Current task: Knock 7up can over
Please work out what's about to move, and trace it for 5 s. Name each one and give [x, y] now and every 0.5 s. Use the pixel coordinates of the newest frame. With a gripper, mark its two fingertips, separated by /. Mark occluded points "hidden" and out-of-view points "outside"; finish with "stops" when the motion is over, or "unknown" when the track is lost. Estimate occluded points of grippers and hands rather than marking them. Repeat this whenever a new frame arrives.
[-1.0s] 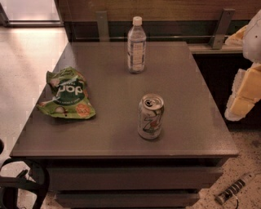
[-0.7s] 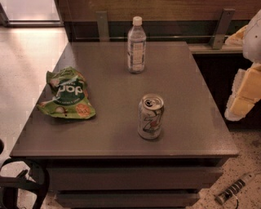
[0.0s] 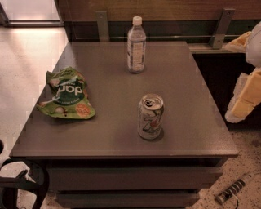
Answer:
7up can: [151, 117] [151, 117] [151, 117] [151, 117] [151, 117] [151, 117] [151, 117] [151, 117] [151, 117] [150, 112] [149, 111]
robot gripper with yellow fingers: [230, 120]/[226, 47] [224, 127]/[226, 59] [210, 131]/[215, 67] [196, 130]/[201, 67] [181, 132]/[187, 69] [166, 137]/[175, 75] [156, 140]/[167, 80] [150, 142]/[162, 87] [149, 140]/[162, 94] [147, 130]/[155, 102] [146, 126]/[152, 104]

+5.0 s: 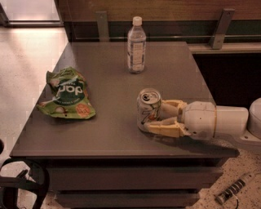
7up can: [149, 111] [148, 109] [149, 104] [151, 97] [153, 90] [158, 97] [166, 107] [166, 114] [166, 114] [165, 114] [165, 112]
robot gripper with yellow fingers: [146, 126]/[152, 104] [145, 124]/[152, 103] [147, 119]/[152, 99] [151, 113]/[154, 93] [154, 107]/[156, 88] [160, 114]/[161, 96] [166, 122]/[171, 105] [166, 127]/[171, 110] [166, 128]/[171, 111] [165, 128]/[171, 111] [165, 126]/[170, 109]

